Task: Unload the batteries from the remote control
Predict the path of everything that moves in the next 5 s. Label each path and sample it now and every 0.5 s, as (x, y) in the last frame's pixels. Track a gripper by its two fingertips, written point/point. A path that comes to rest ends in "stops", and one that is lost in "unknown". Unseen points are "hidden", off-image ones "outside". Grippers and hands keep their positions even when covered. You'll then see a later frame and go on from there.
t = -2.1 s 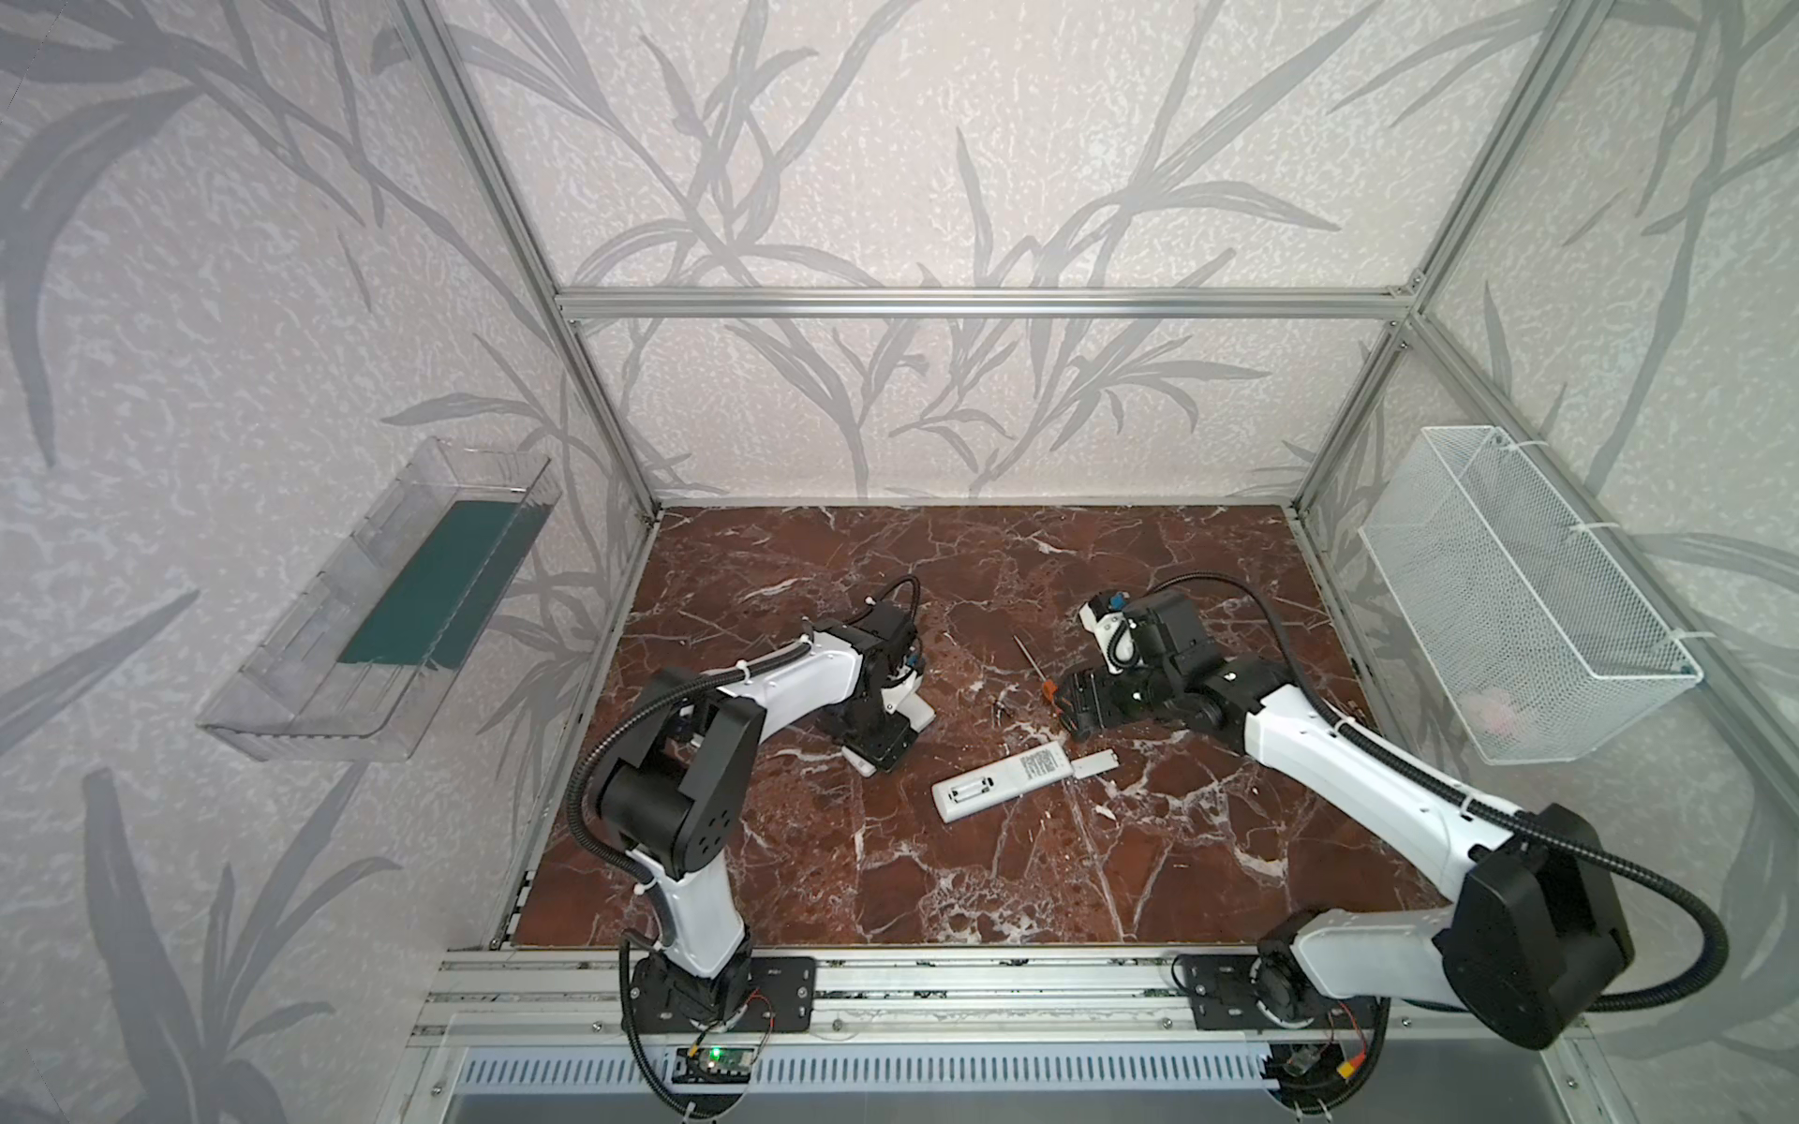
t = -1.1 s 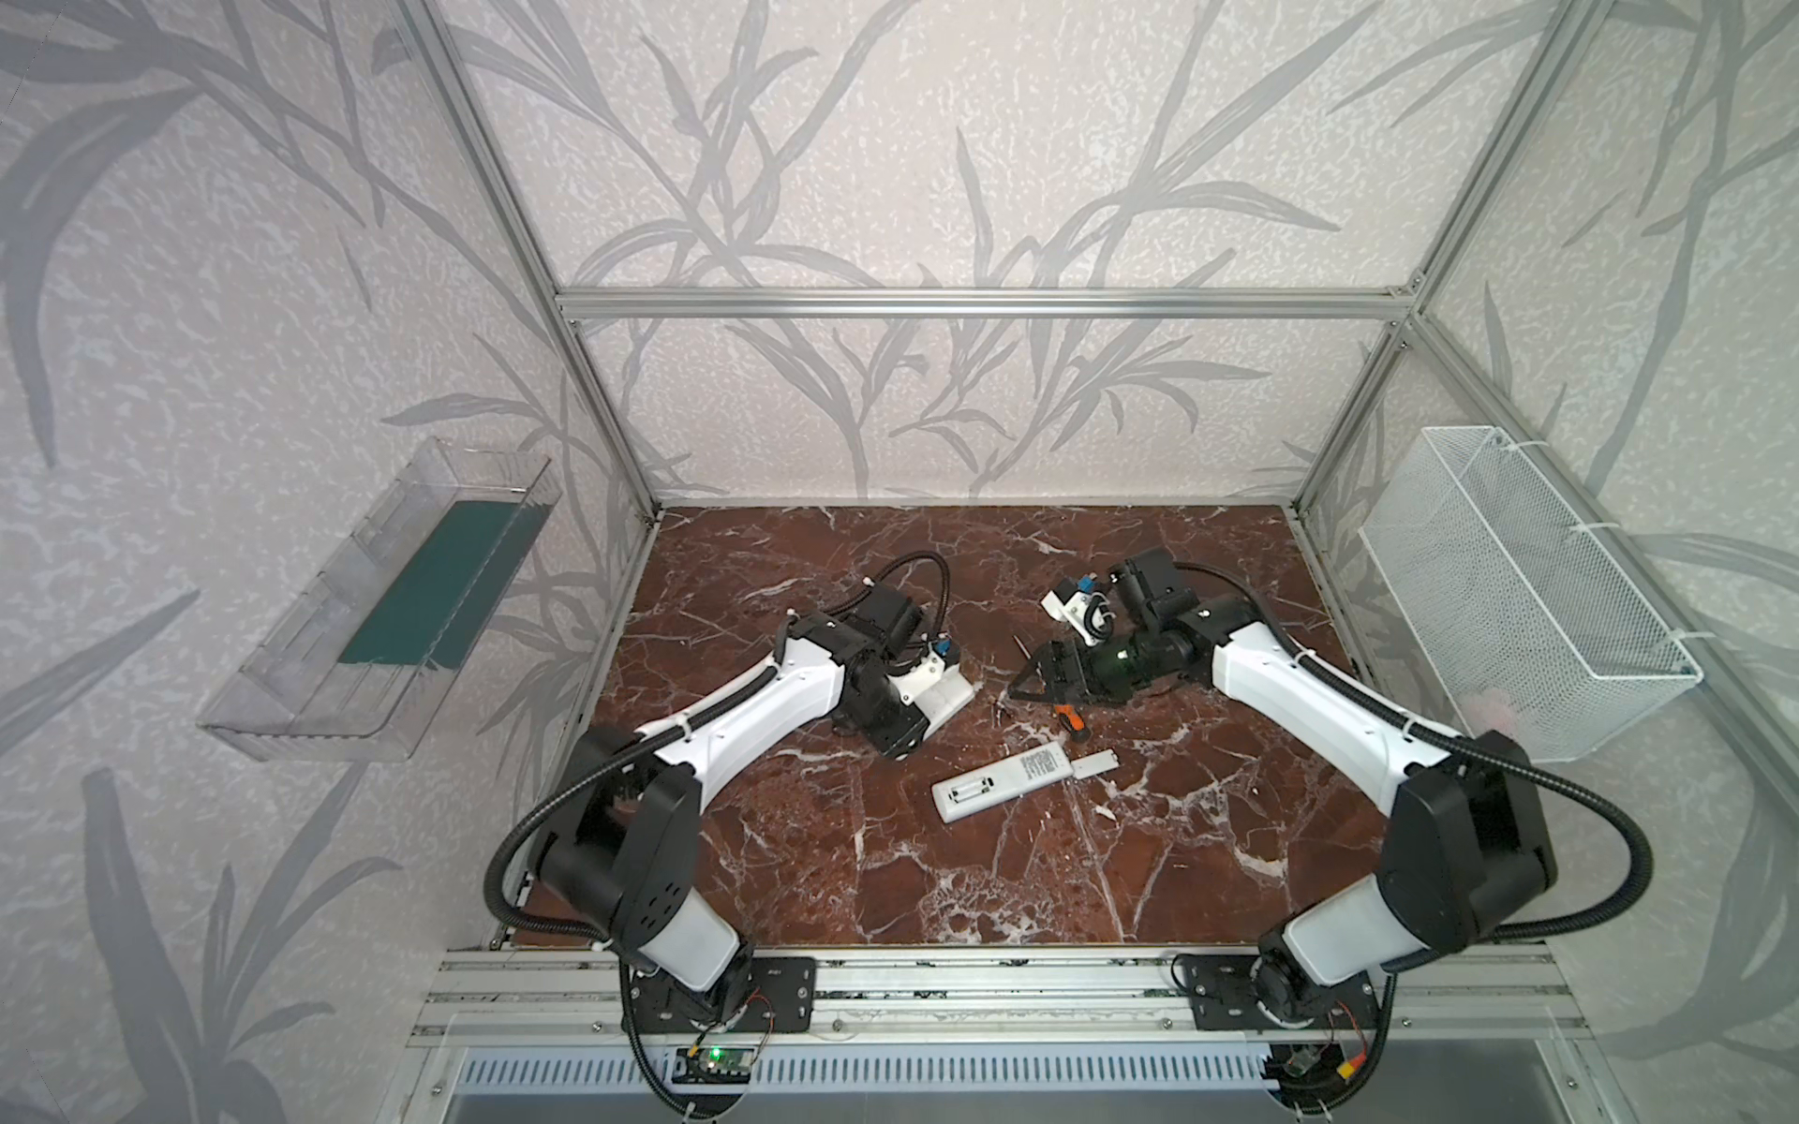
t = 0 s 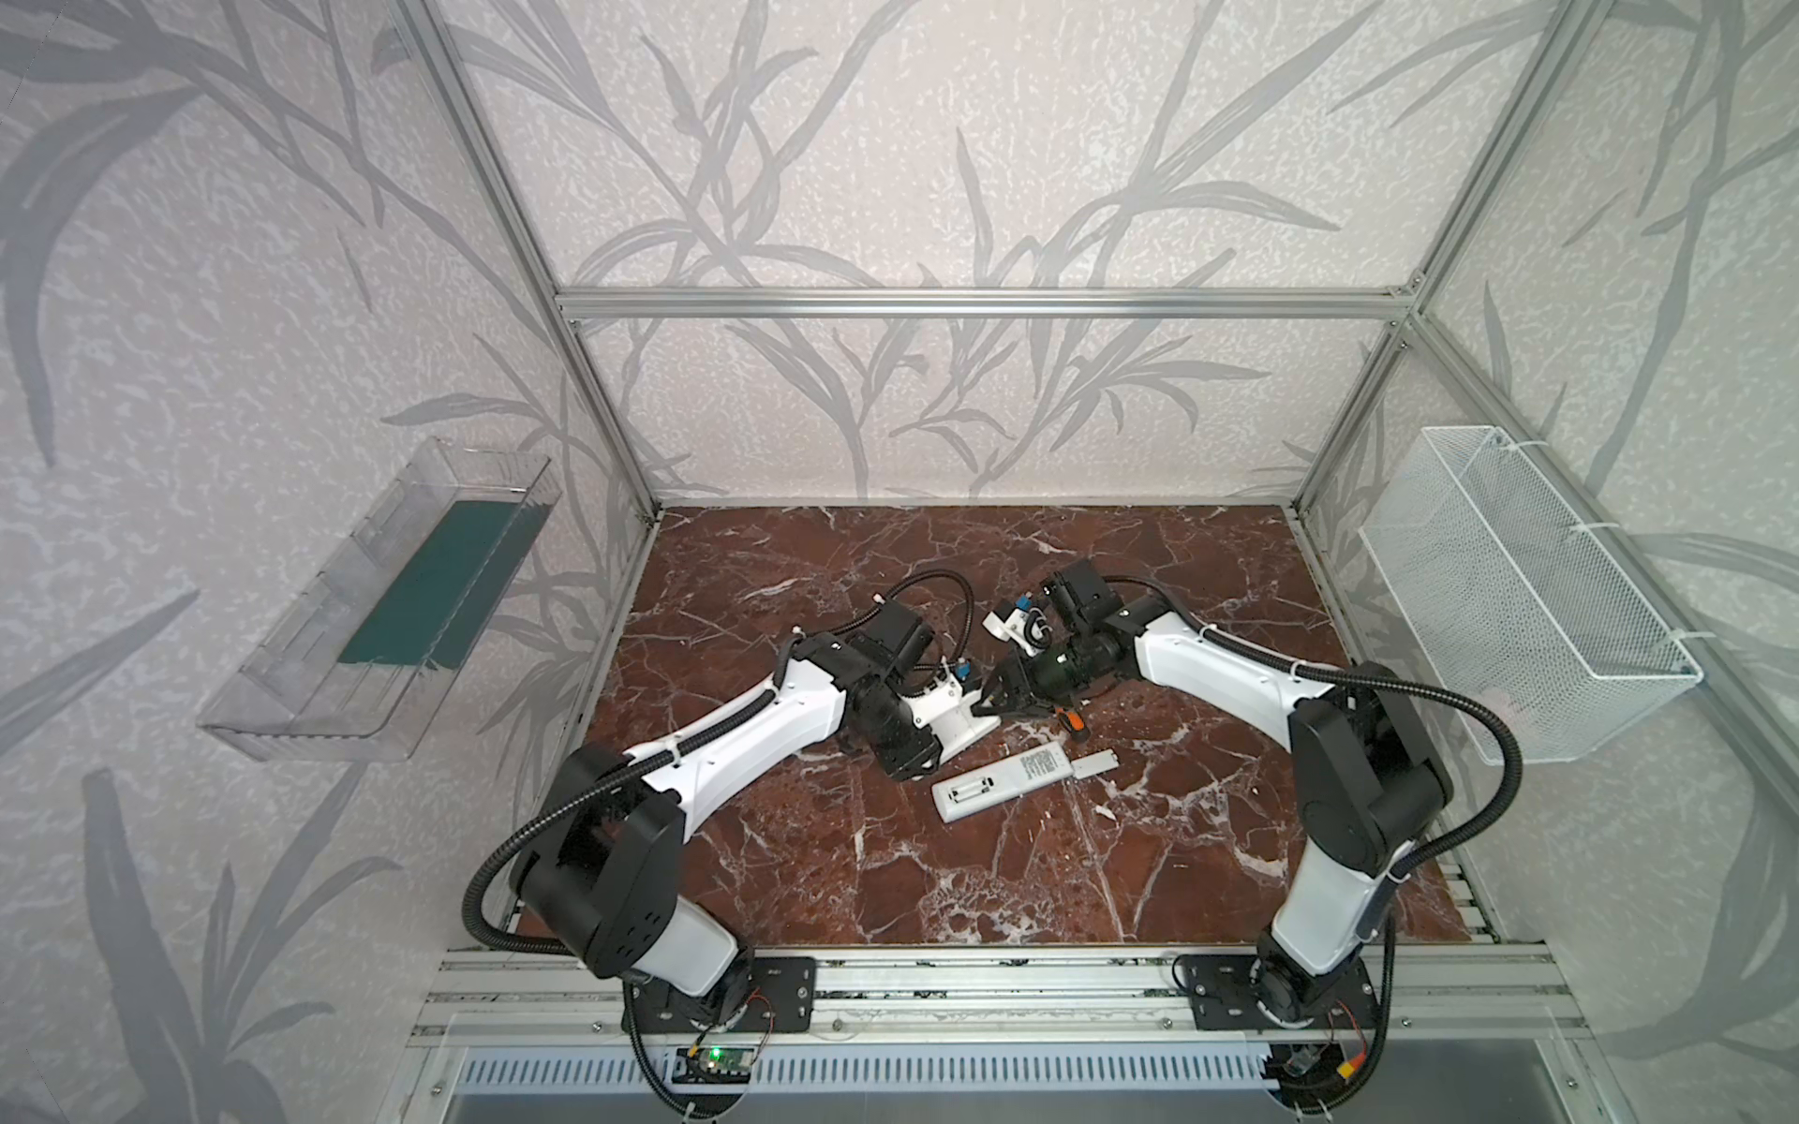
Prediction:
short white remote control: (953, 733) (956, 733) (956, 733) (956, 733) (953, 739) (953, 736) (953, 736) (953, 736) (950, 739) (942, 736) (894, 736)
robot's left gripper: (917, 740)/(934, 770) (918, 739)/(936, 768) (918, 739)/(935, 769) (917, 738)/(935, 768) (914, 743)/(931, 773) (914, 743)/(931, 772) (914, 744)/(931, 773) (916, 743)/(932, 772) (912, 745)/(929, 775) (898, 740)/(916, 770) (858, 740)/(878, 769)

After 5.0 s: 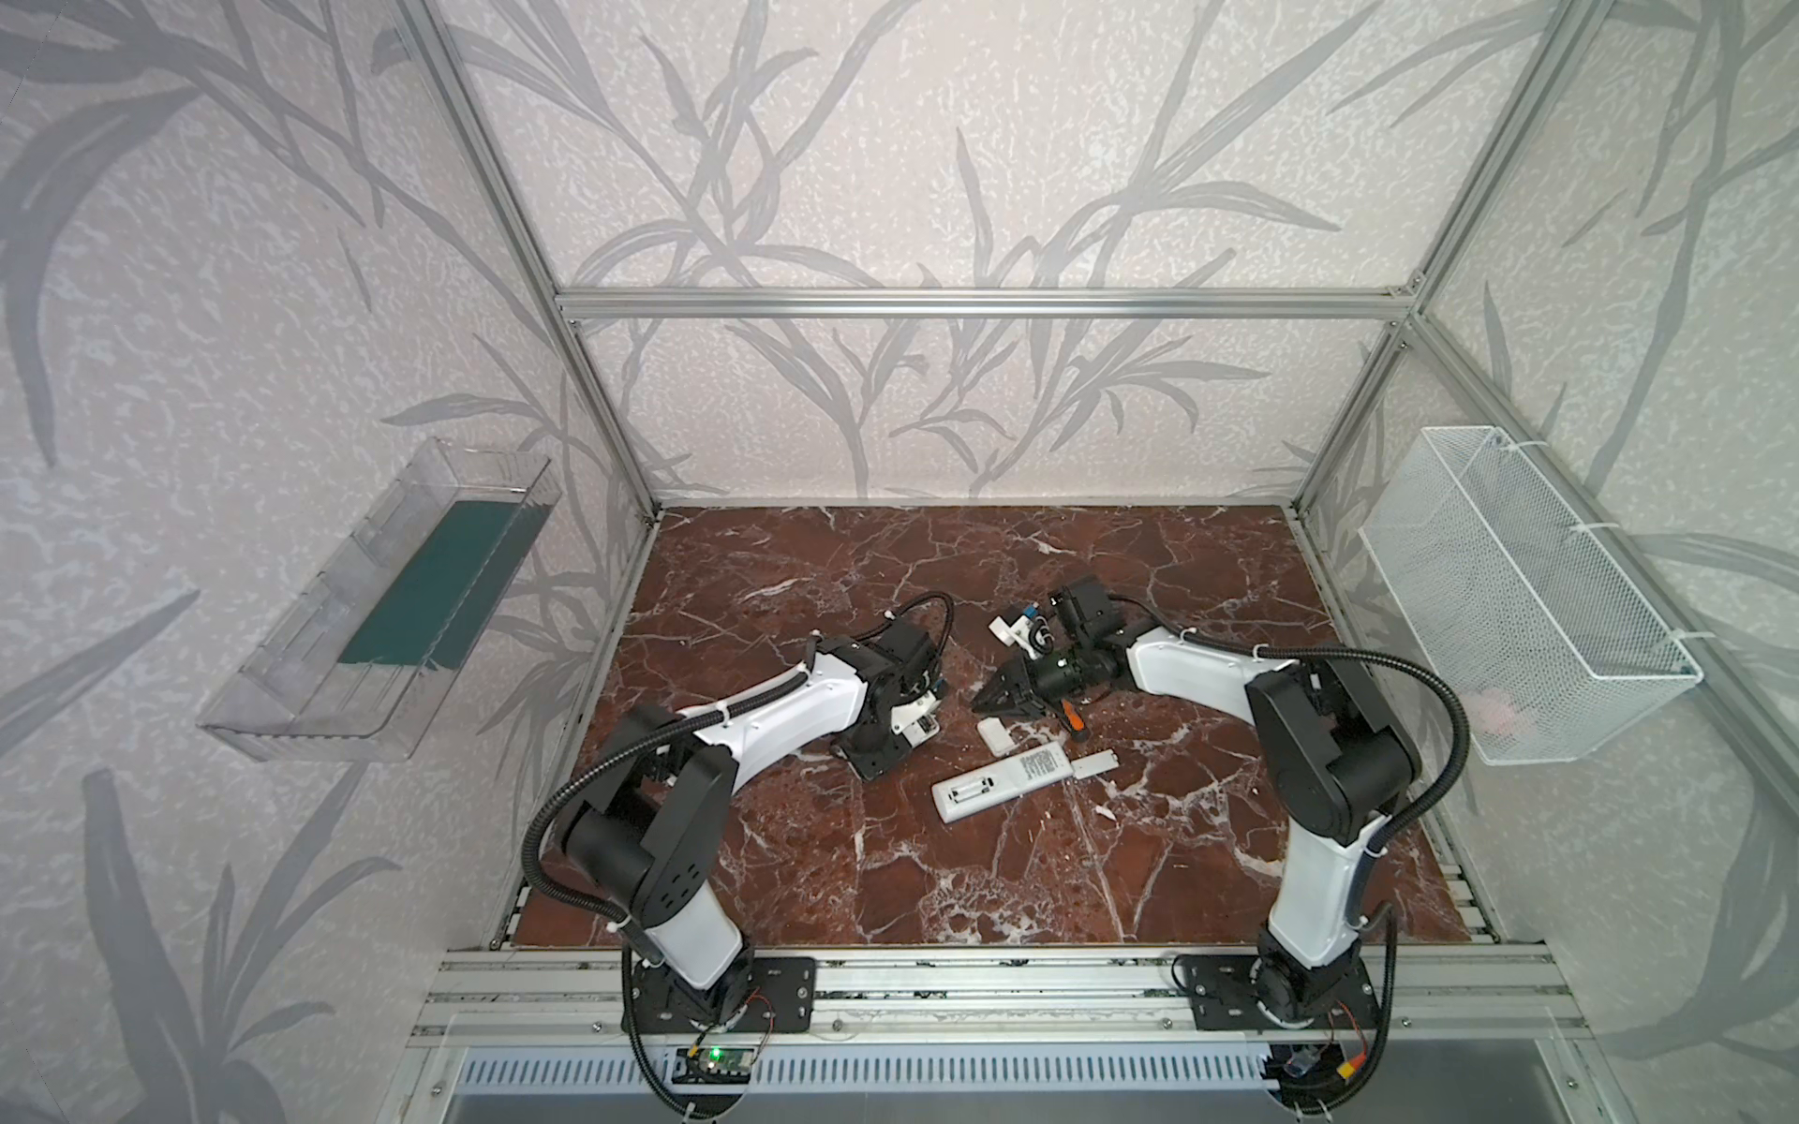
orange-handled screwdriver: (1051, 694) (1051, 694) (1051, 694) (1052, 692) (1055, 688) (1057, 683) (1011, 649) (974, 670) (967, 657) (954, 633) (949, 624)
robot's left gripper: (858, 740)/(878, 769) (895, 743)/(913, 774) (890, 745)/(907, 776) (876, 739)/(894, 778) (867, 708)/(899, 767) (834, 641)/(902, 664) (901, 613)/(943, 603) (946, 588)/(954, 580) (939, 580)/(940, 579) (897, 574)/(897, 573) (891, 577)/(891, 576)
robot's right gripper: (971, 706)/(979, 710) (1008, 706)/(1028, 716) (1056, 710)/(1095, 712) (1056, 727)/(1096, 722) (1057, 724)/(1083, 719) (1063, 715)/(1082, 710) (1017, 692)/(1029, 688) (985, 715)/(995, 710) (976, 679)/(1003, 671) (969, 650)/(995, 663) (951, 625)/(966, 642)

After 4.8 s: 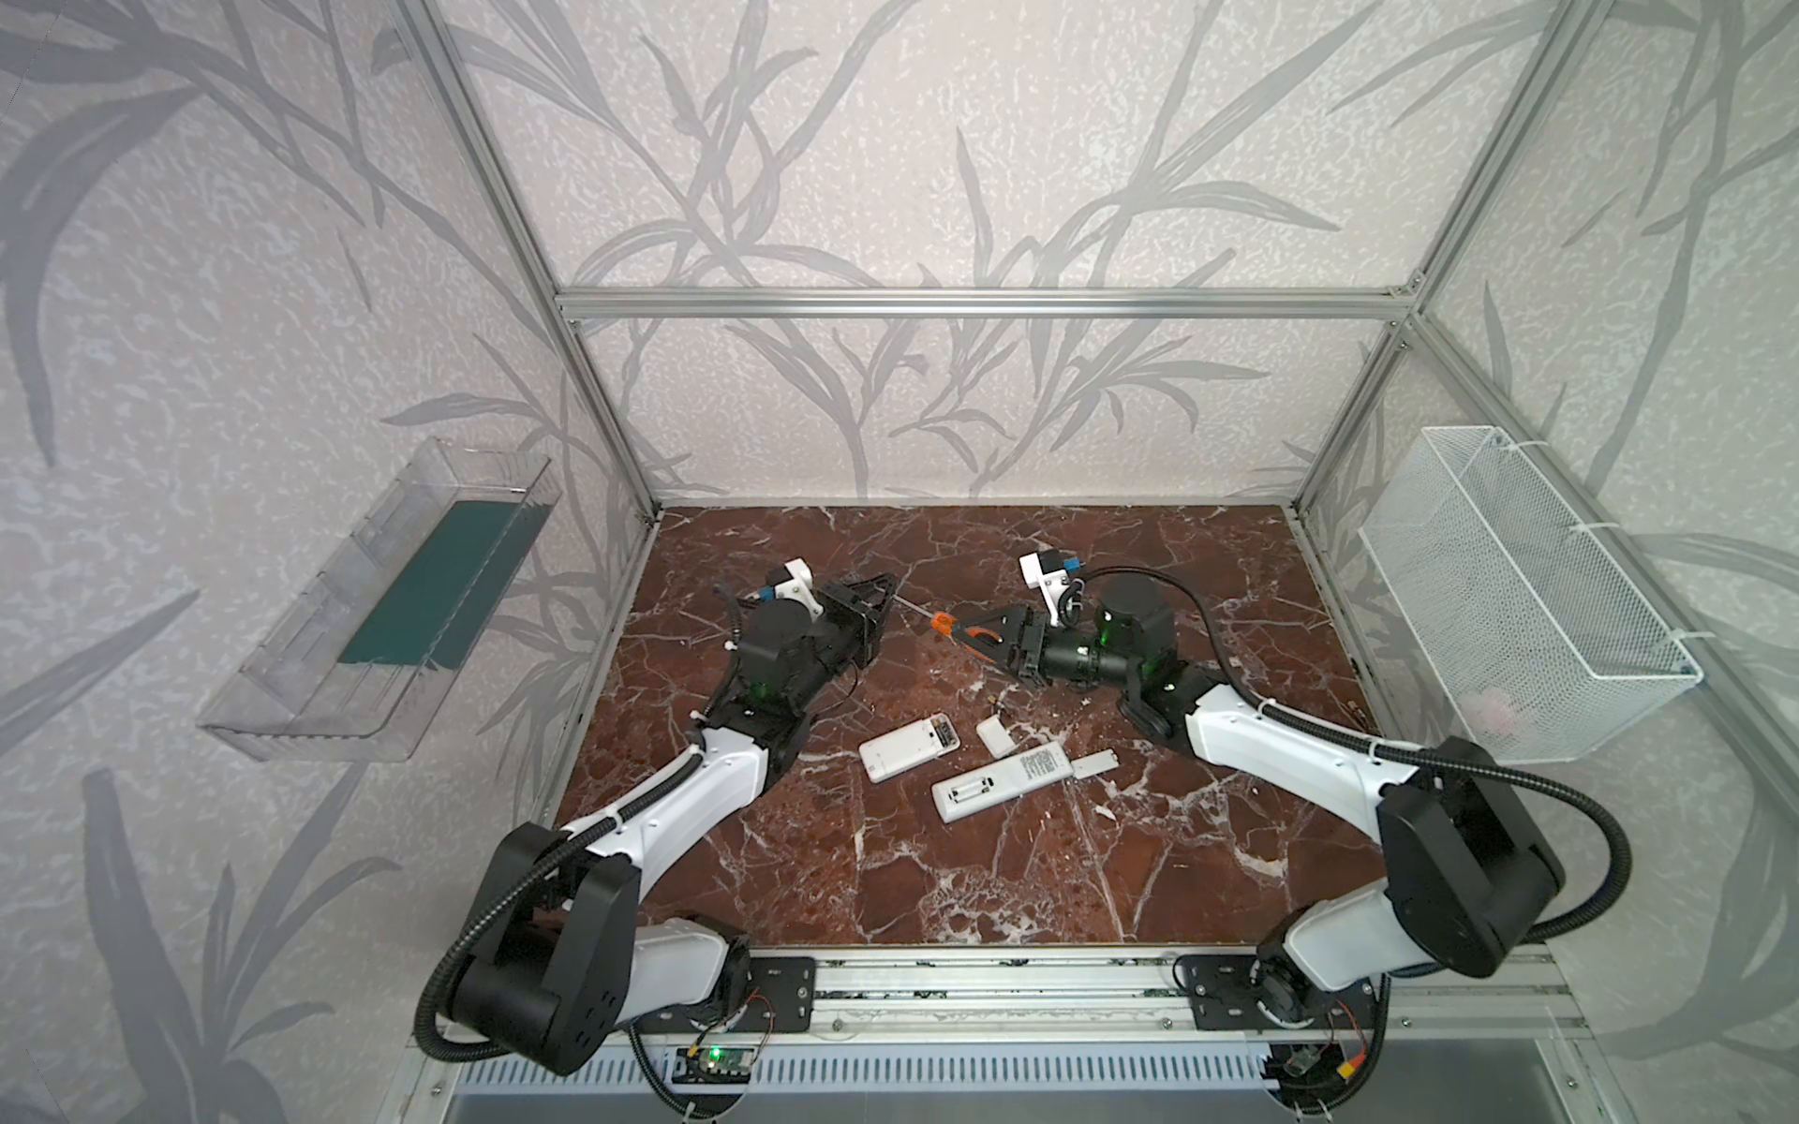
orange-handled screwdriver: (950, 624) (948, 624) (952, 619) (1044, 621) (1058, 695) (1038, 714) (1026, 716) (1015, 716) stops
robot's left gripper: (891, 577)/(891, 576) (890, 576)/(890, 575) (880, 585)/(880, 571) (834, 636)/(867, 613) (872, 697)/(908, 725) (877, 737)/(898, 778) stops
robot's right gripper: (952, 628)/(970, 646) (953, 620)/(962, 632) (959, 616)/(965, 625) (1053, 619)/(1068, 620) (1061, 693)/(1077, 690) (1039, 717)/(1055, 713) (1025, 710)/(1042, 706) (1016, 709)/(1033, 707) (1015, 699)/(1032, 698) stops

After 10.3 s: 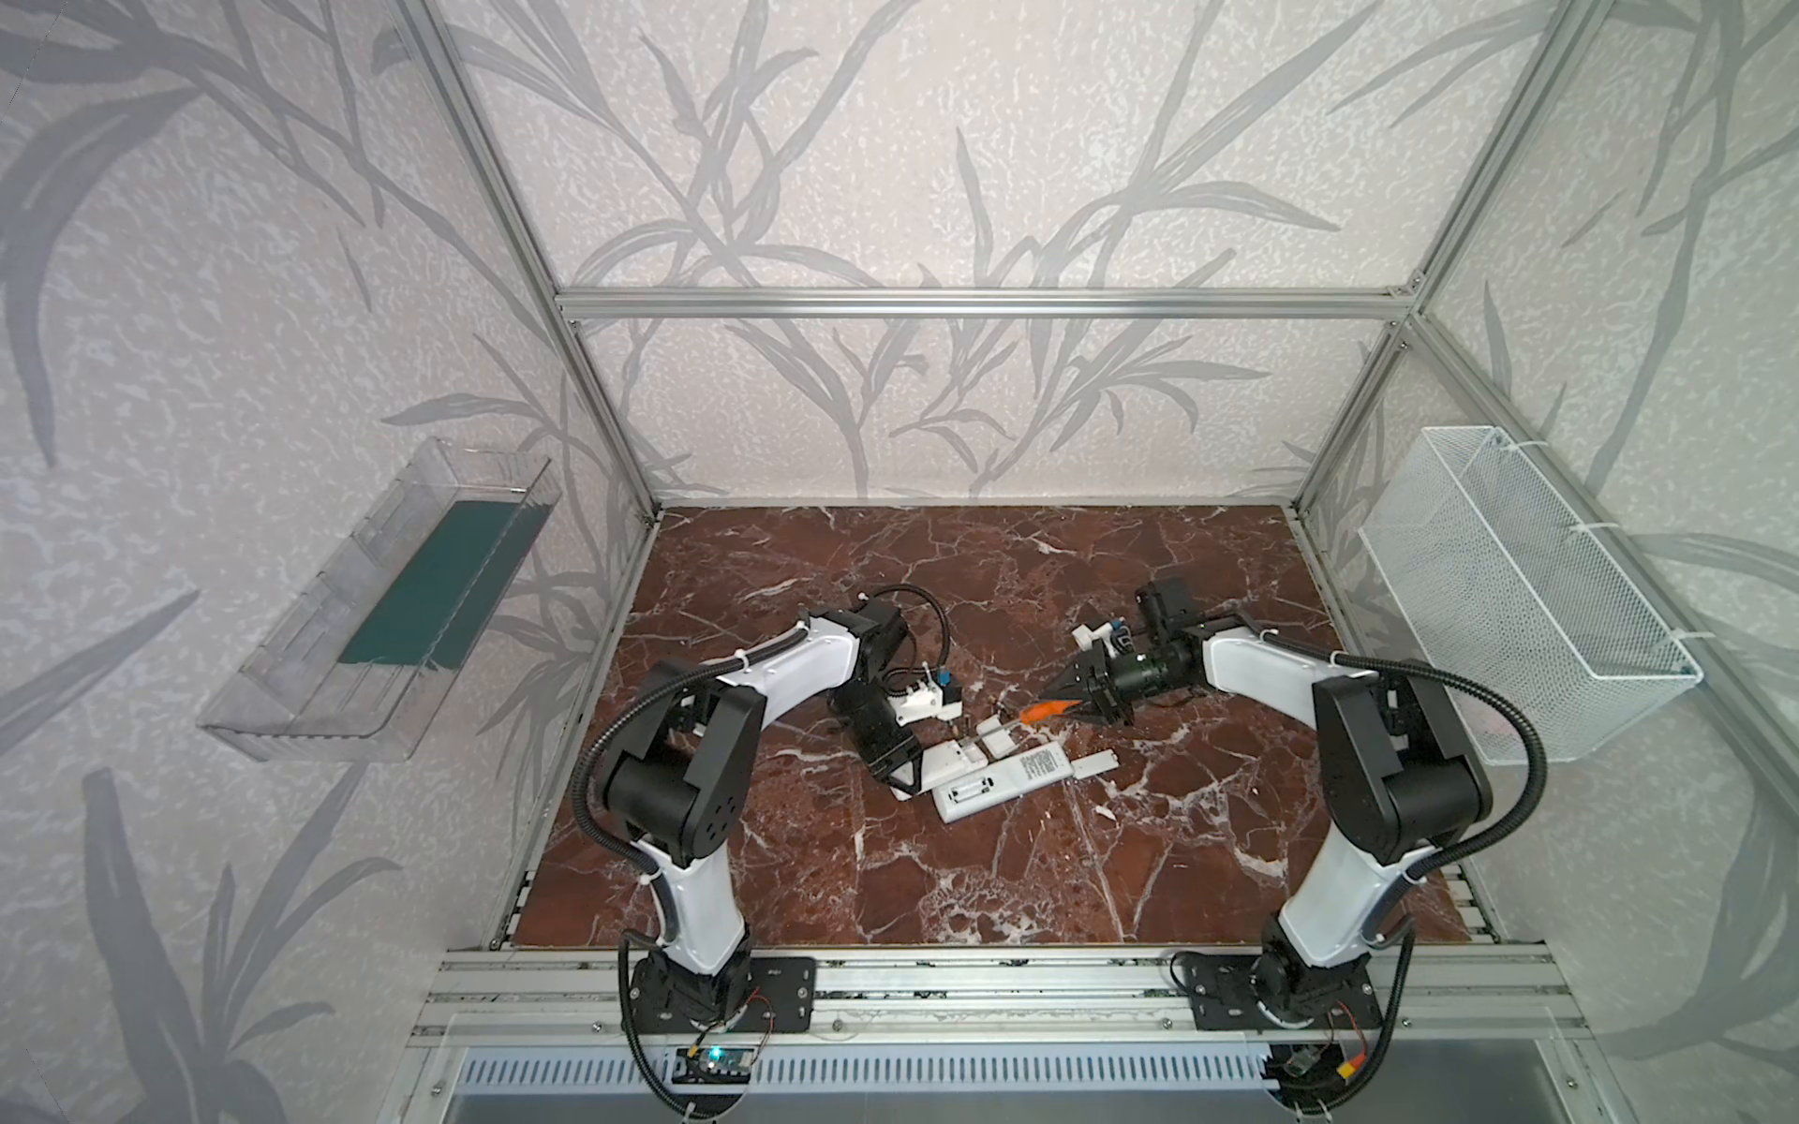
orange-handled screwdriver: (1032, 714) (1028, 710) (1043, 688) (1038, 652) (1006, 625) (970, 625) (975, 647) (981, 672) (1027, 655) (1071, 662) (1075, 667)
robot's left gripper: (903, 769)/(917, 791) (892, 763)/(906, 788) (875, 728)/(904, 783) (812, 637)/(881, 635) (912, 625)/(925, 587) (930, 583)/(930, 582) (944, 587)/(945, 586) (963, 617)/(964, 616) (944, 629)/(963, 604) (863, 652)/(893, 620) (821, 677)/(857, 643)
robot's right gripper: (1037, 696)/(1046, 711) (1036, 695)/(1045, 710) (1044, 678)/(1053, 691) (1063, 642)/(1073, 644) (1001, 614)/(1012, 610) (974, 627)/(985, 622) (1000, 630)/(1027, 623) (973, 712)/(984, 709) (994, 698)/(1003, 699) (1069, 693)/(1088, 695) (1063, 681)/(1093, 681)

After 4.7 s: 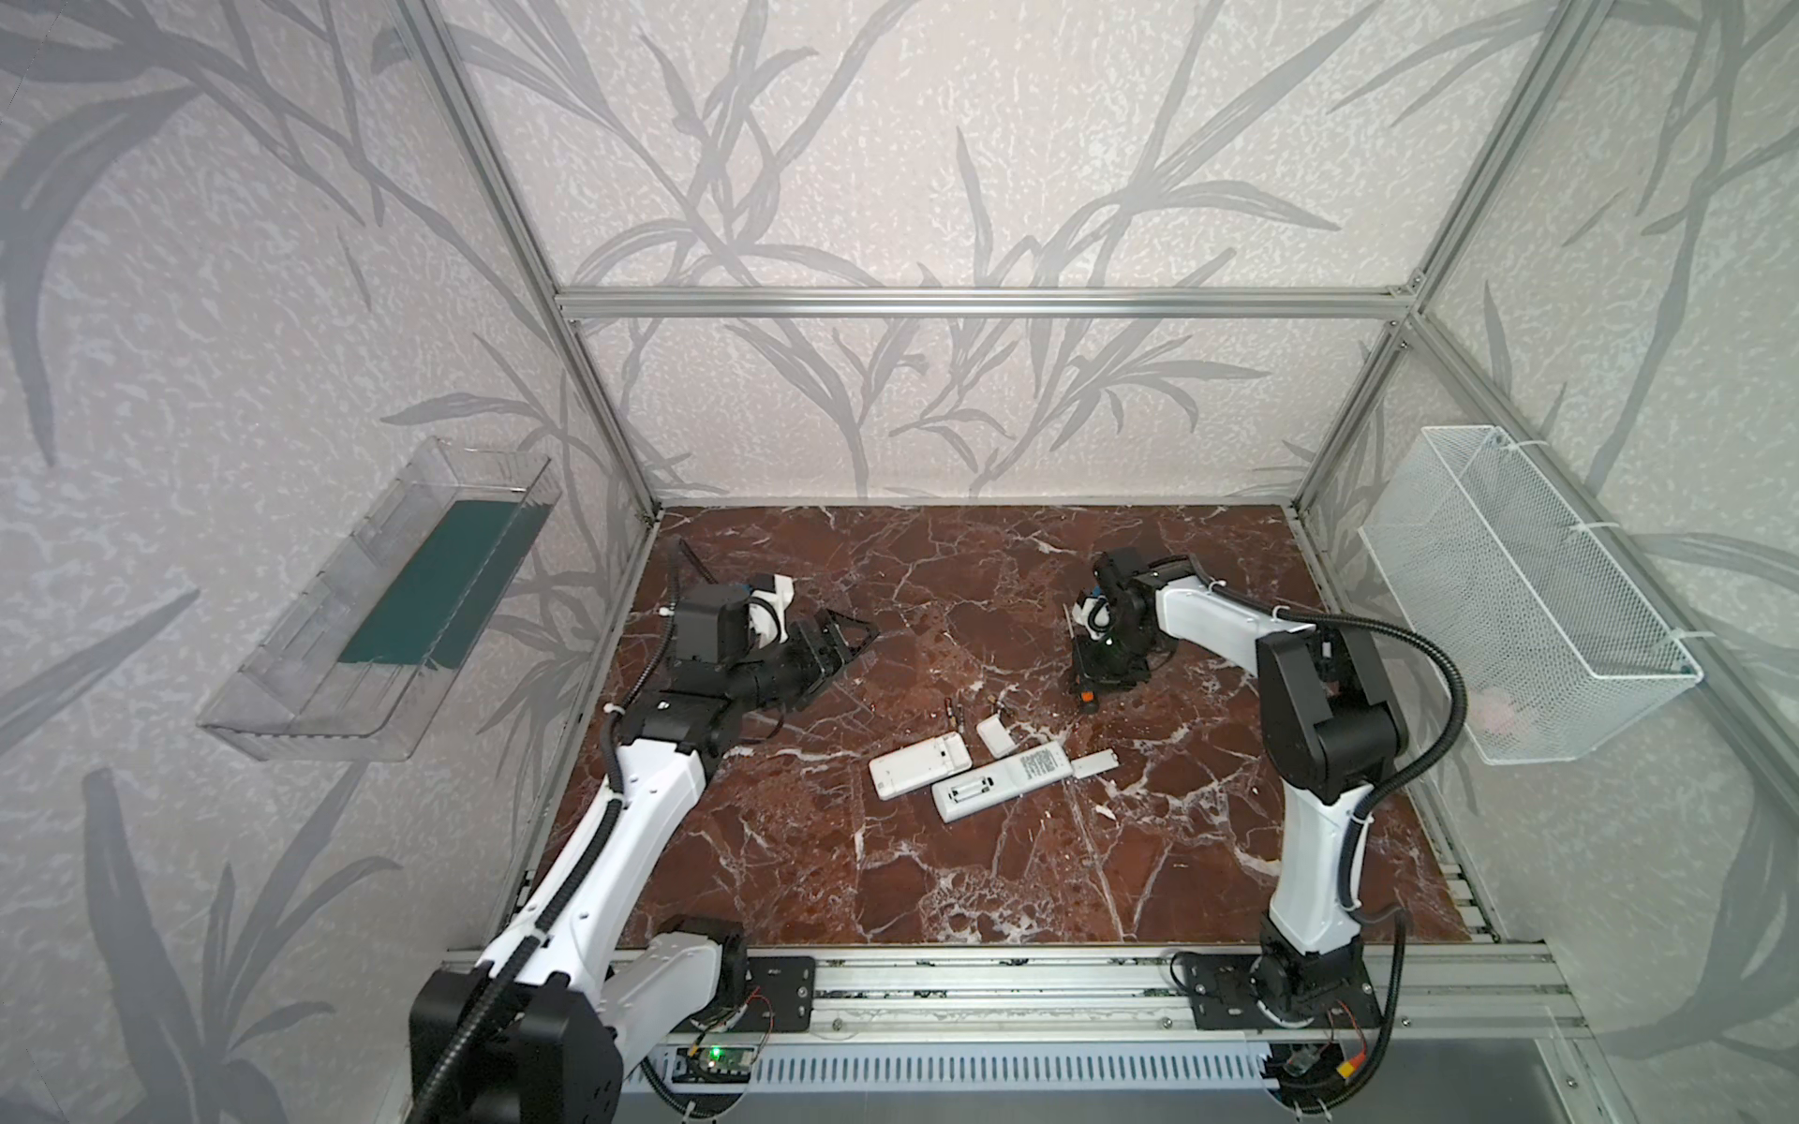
robot's left gripper: (844, 662)/(875, 630) (814, 677)/(851, 643) (726, 669)/(777, 642) (679, 665)/(738, 643) (703, 665)/(764, 654) (709, 659)/(776, 649) stops
robot's right gripper: (1069, 690)/(1089, 690) (1053, 679)/(1099, 677) (1144, 615)/(1206, 611) (1137, 653)/(1199, 637) (1133, 675)/(1194, 655) (1137, 666)/(1198, 649) (1137, 666)/(1199, 649) (1137, 666)/(1199, 649) (1137, 665)/(1199, 649) (1137, 664)/(1199, 647) (1144, 651)/(1209, 634)

